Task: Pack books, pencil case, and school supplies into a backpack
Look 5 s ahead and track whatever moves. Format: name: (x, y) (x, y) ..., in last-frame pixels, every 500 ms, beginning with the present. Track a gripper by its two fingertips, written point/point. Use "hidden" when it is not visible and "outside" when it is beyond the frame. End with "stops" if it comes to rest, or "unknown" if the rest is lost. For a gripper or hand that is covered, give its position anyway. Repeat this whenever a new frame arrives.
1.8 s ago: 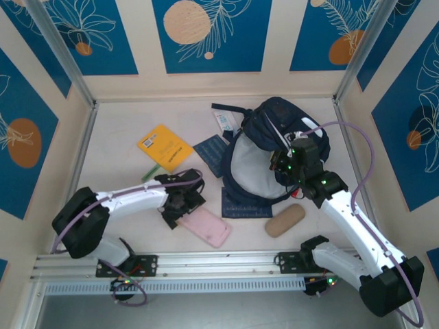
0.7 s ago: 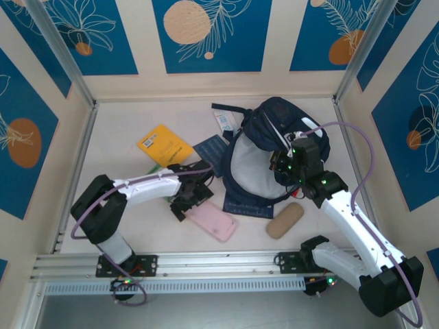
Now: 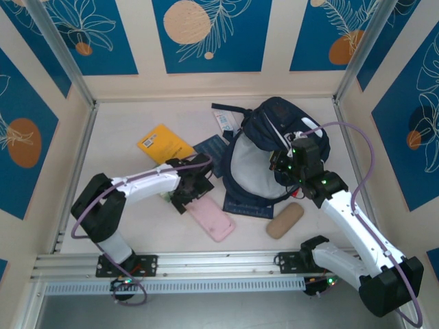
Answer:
navy backpack: (274, 151) (273, 152) (271, 153) (269, 154) (265, 147) (266, 141) (266, 141) (266, 141) (266, 141) (270, 144) (271, 145)
pink pencil case: (209, 217) (211, 207) (212, 197) (214, 187) (240, 160) (262, 147) (270, 151) (275, 161) (283, 164) hidden hidden
robot's left gripper: (188, 207)/(207, 190) (192, 213)/(211, 198) (193, 205)/(210, 191) (193, 177)/(210, 160) (221, 150)/(237, 133) (249, 130)/(269, 113) (257, 135)/(275, 119) (261, 132)/(277, 113) (235, 138)/(258, 131) (223, 182)/(248, 192) (267, 204)/(285, 225)
robot's right gripper: (282, 152)/(283, 152) (282, 152)/(282, 153) (283, 153)/(283, 153) (284, 146)/(284, 147) (285, 128)/(286, 129) (284, 119)/(284, 119) (288, 118)/(288, 118) (288, 117)/(289, 117) (292, 119)/(292, 119) (288, 128)/(288, 128) (290, 124)/(290, 124)

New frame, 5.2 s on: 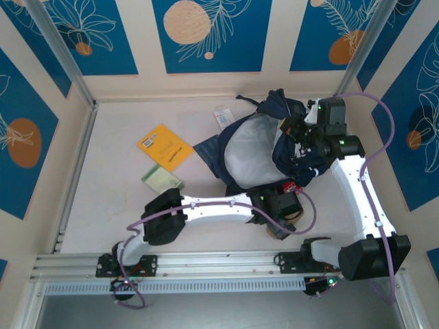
navy backpack: (271, 145) (271, 145) (271, 145) (272, 145) (272, 145) (274, 144) (270, 143) (269, 143) (274, 138) (280, 132) (282, 134)
pink pencil case: hidden hidden hidden hidden hidden hidden (282, 167) (282, 167) (285, 161) (287, 152) hidden
brown glasses case: (285, 220) (285, 220) (281, 218) (265, 200) (245, 170) (268, 144) (268, 143) hidden hidden hidden hidden
dark blue book: (249, 201) (249, 201) (245, 199) (241, 198) stops
robot's left gripper: (271, 206)/(289, 227) (280, 209)/(296, 229) (280, 212)/(289, 223) (264, 209)/(273, 221) (239, 168)/(253, 176) (267, 142)/(281, 143) (264, 141)/(278, 139) (269, 143)/(291, 139) (253, 145)/(275, 146) (227, 144)/(250, 150) (213, 163)/(236, 169)
robot's right gripper: (290, 124)/(290, 124) (290, 124)/(290, 124) (291, 123)/(291, 124) (293, 124)/(294, 125) (291, 126)/(291, 126) (294, 124)/(294, 124) (284, 120)/(284, 120) (282, 116)/(283, 116) (290, 116)/(290, 116) (316, 96)/(317, 97) (327, 106)/(327, 107)

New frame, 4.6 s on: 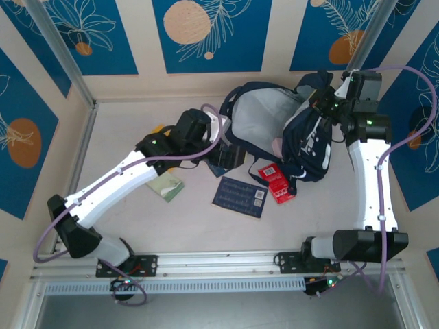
navy backpack: (281, 130) (282, 135) (283, 139) stops
red stationery pack: (277, 184) (277, 184) (277, 184) (277, 184) (277, 184) (277, 184) (276, 184) (274, 184) (274, 183) (270, 180) (258, 186)
dark blue book: (240, 197) (240, 197) (240, 197) (240, 197) (240, 197) (240, 197) (239, 198) (237, 198) (235, 199) (234, 199) (221, 203)
robot's left gripper: (221, 147)/(244, 154) (210, 164)/(233, 171) (201, 171)/(225, 177) (195, 181)/(219, 186) (200, 187)/(222, 193) (200, 187)/(222, 193) (194, 187)/(218, 193) (193, 184)/(217, 190) (191, 184)/(215, 189) (190, 183)/(214, 188) (189, 181)/(213, 186)
robot's right gripper: (322, 97)/(323, 97) (325, 108)/(325, 109) (302, 114)/(302, 114) (280, 130)/(295, 137) (290, 192)/(294, 195) (287, 193)/(289, 195) (284, 195)/(285, 196) (270, 204)/(270, 204) (285, 192)/(285, 192) (281, 187)/(281, 188) (263, 193)/(263, 194)

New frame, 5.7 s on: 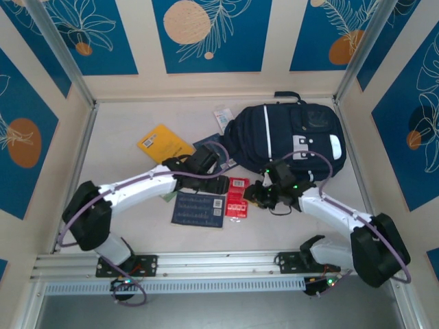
red stationery pack: (237, 199) (237, 199) (238, 197) (239, 189) (238, 183) (236, 181) (225, 173) (207, 162) (203, 162) stops
robot's left gripper: (208, 182)/(226, 184) (218, 193)/(225, 193) (221, 194)/(226, 195) (217, 191)/(229, 192) (214, 176)/(235, 179) (229, 178)/(238, 179) (231, 177)/(231, 177) (203, 161)/(203, 161) stops
robot's right gripper: (249, 194)/(253, 197) (252, 194)/(256, 196) (248, 195)/(251, 197) (250, 188)/(250, 188) (252, 178)/(252, 178) (249, 175)/(249, 175) (252, 168)/(256, 171) (275, 138)/(282, 142) (272, 128)/(279, 133) (262, 138)/(264, 139) (264, 135)/(264, 135)

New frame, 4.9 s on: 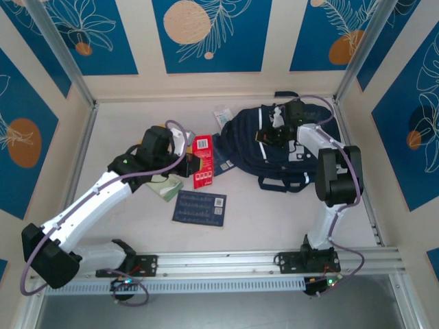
navy backpack: (281, 141) (280, 138) (279, 141) (271, 146) (268, 149) (269, 150) (269, 151) (269, 154) (266, 160) (268, 160) (269, 162)
red stationery pack: (203, 162) (204, 160) (217, 141) (232, 136) hidden hidden hidden hidden hidden hidden hidden
robot's left gripper: (201, 161)/(201, 161) (203, 159)/(203, 159) (216, 139)/(216, 139) (241, 134)/(241, 134) (268, 143)/(269, 143) (282, 155)/(294, 147) (263, 158)/(280, 152) (237, 158)/(255, 152) (219, 156)/(237, 150) (211, 156)/(228, 152) (189, 154)/(210, 152)
robot's right gripper: (261, 139)/(261, 139) (277, 122)/(278, 122) (280, 121)/(280, 121) (279, 117)/(279, 117) (279, 116)/(279, 116) (278, 117)/(278, 117) (284, 121)/(284, 122) (285, 126)/(285, 126) (281, 132)/(281, 132) (285, 130)/(285, 130) (292, 128)/(292, 128)

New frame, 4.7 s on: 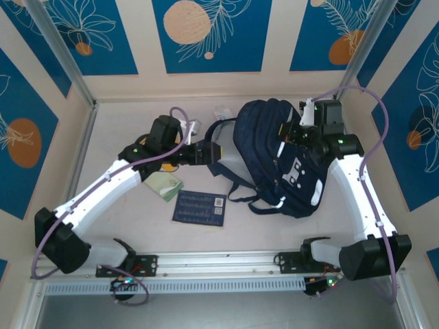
navy backpack: (270, 158) (268, 165) (278, 176) (283, 180) (284, 180) (284, 180) (285, 180) (286, 180) (288, 180) stops
dark blue book: (200, 208) (200, 208) (200, 208) (200, 208) (202, 209) (205, 211) (209, 213) (210, 213) stops
robot's left gripper: (203, 153)/(221, 151) (181, 161)/(203, 158) (165, 178)/(189, 173) (160, 208)/(183, 199) (172, 217)/(184, 211) (178, 218)/(189, 213) (190, 194)/(202, 189) (188, 198)/(199, 193) (190, 220)/(202, 216) (195, 209)/(208, 206) (194, 192)/(205, 188)
robot's right gripper: (290, 128)/(290, 129) (276, 135)/(277, 135) (287, 159)/(288, 159) (248, 162)/(257, 161) (204, 192)/(213, 188) (207, 189)/(217, 185) (211, 194)/(222, 192) (215, 193)/(224, 192) (216, 193)/(225, 191) (216, 193)/(225, 192) (220, 193)/(229, 192)

